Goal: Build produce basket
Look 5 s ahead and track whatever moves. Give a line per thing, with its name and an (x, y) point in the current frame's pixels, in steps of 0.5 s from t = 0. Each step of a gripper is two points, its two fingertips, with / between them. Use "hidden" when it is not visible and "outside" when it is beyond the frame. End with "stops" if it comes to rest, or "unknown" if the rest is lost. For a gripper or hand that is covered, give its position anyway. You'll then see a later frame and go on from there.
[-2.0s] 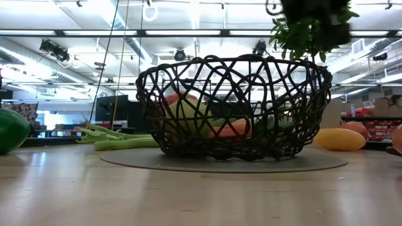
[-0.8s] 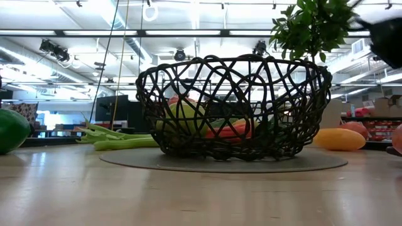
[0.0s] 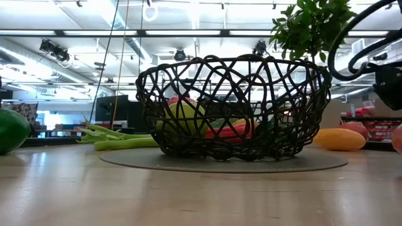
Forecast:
dark purple eggplant: hidden hidden (393, 99) (376, 29) (305, 15) (255, 83) (239, 125) (241, 130) stops
robot's left gripper: outside (190, 0)/outside (190, 12)/outside (191, 28)/outside outside outside outside (217, 0)/outside stops
robot's right gripper: outside outside outside outside (266, 21)/(271, 30) (251, 32)/(270, 58) outside/(367, 23) outside (401, 96)/outside outside outside

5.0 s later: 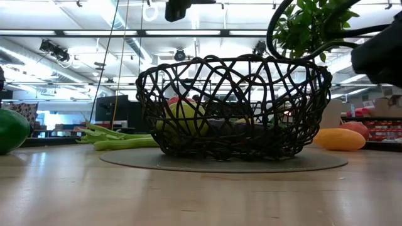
red sweet potato: hidden hidden (356, 28) (290, 50) (274, 104) (271, 114) stops
yellow-orange mango: (339, 139) (339, 139) (339, 139) (339, 139) (339, 139) (339, 139) (339, 139) (338, 139) (330, 136) (318, 130) (279, 66)
robot's left gripper: (215, 2)/outside (215, 3)/outside (214, 8)/outside (214, 7)/outside (214, 4)/outside (214, 10)/outside (214, 11)/outside (213, 11)/outside (213, 10)/outside (205, 24)/outside (188, 45)/(203, 24)
robot's right gripper: outside outside (318, 13)/(344, 37) (273, 35)/(294, 58) (282, 69)/(310, 82) (309, 94)/(334, 93) (320, 120)/(342, 117) (326, 135)/(346, 133) (328, 144)/(344, 144) (313, 133)/(326, 137) (268, 61)/(277, 72)

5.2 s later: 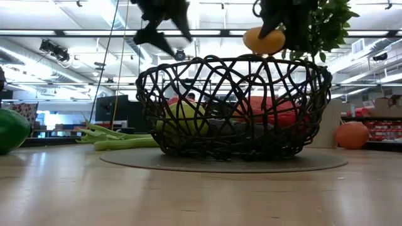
yellow-orange mango: (264, 40) (238, 104) (231, 110) stops
celery bunch: (129, 139) (129, 139) (129, 139) (129, 139) (129, 139) (129, 139) (129, 139) (129, 138) (130, 137) (126, 120) (128, 78)
robot's left gripper: (175, 57)/(191, 42) (142, 65)/(159, 56) (81, 51)/(101, 47) (81, 52)/(101, 51) (130, 83)/(141, 77) (144, 110)/(147, 103) (136, 132)/(141, 130) (143, 139)/(149, 140) (142, 146)/(148, 148) (130, 141)/(131, 141) (141, 89)/(143, 87)
robot's right gripper: (262, 39)/(270, 54) (259, 28)/(274, 53) (256, 33)/(272, 57) (257, 40)/(267, 60) (263, 49)/(278, 67) (261, 51)/(282, 68) (264, 51)/(287, 68) (264, 49)/(288, 67) (266, 47)/(289, 66) (266, 47)/(289, 66) (265, 50)/(286, 67)

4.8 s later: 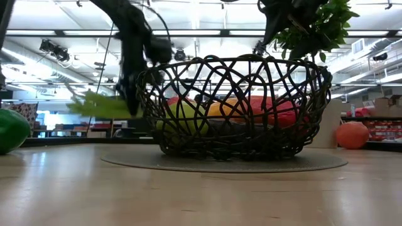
celery bunch: (122, 108) (136, 33) (148, 29) (184, 32) (209, 59) (193, 73) (194, 75) (197, 88) stops
robot's left gripper: (132, 115)/(133, 115) (154, 42)/(155, 37) (171, 39)/(174, 33) (204, 46)/(213, 28) (202, 54)/(216, 25) (191, 38)/(200, 12) (173, 7)/outside outside (164, 0)/outside (82, 37)/(93, 30) outside/(23, 60)
robot's right gripper: (267, 47)/(288, 66) (261, 48)/(281, 65) (250, 14)/(260, 39) (255, 2)/(262, 32) (252, 8)/(263, 35) outside/(272, 31) (284, 50)/(289, 75) (290, 79)/(303, 86) (282, 69)/(294, 79) (280, 66)/(293, 76) (282, 68)/(289, 75)

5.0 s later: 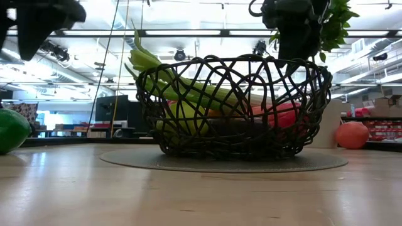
green avocado: (8, 131) (8, 131) (10, 132) (11, 133) (53, 115) (118, 53) (182, 9) (200, 11) (220, 102) (223, 109) (223, 109)
robot's left gripper: outside/(23, 60) outside/(18, 97) outside/(32, 124) outside/(32, 136) (35, 121)/(70, 122) (103, 59)/(128, 46) (172, 19)/outside (190, 27)/outside (182, 37)/outside (54, 46)/(77, 30) outside
robot's right gripper: (282, 68)/(289, 75) (284, 70)/(286, 76) (287, 70)/(288, 75) (287, 64)/(289, 71) (292, 70)/(296, 75) (296, 60)/(309, 67) (293, 56)/(312, 67) (293, 54)/(315, 65) (299, 48)/(318, 61) (308, 43)/(317, 57) (305, 36)/(313, 51)

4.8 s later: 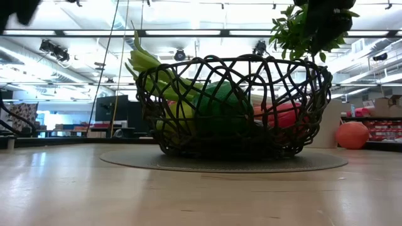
dark green asparagus bunch: hidden hidden hidden hidden (5, 112) (59, 81) (149, 28) (220, 43) (263, 90) (276, 105) (276, 105)
robot's left gripper: outside/(23, 26) outside outside outside outside (63, 75)/(70, 68) (175, 0)/outside (219, 13)/outside (215, 23)/outside (179, 18)/outside (171, 10)/outside
robot's right gripper: (307, 39)/(314, 53) (306, 33)/(316, 49) (306, 32)/(321, 50) (307, 31)/(324, 50) (304, 32)/(322, 50) (305, 33)/(323, 51) (320, 24)/(336, 46) (327, 17)/(341, 38) (311, 16)/(327, 37) (357, 24)/(381, 43) outside

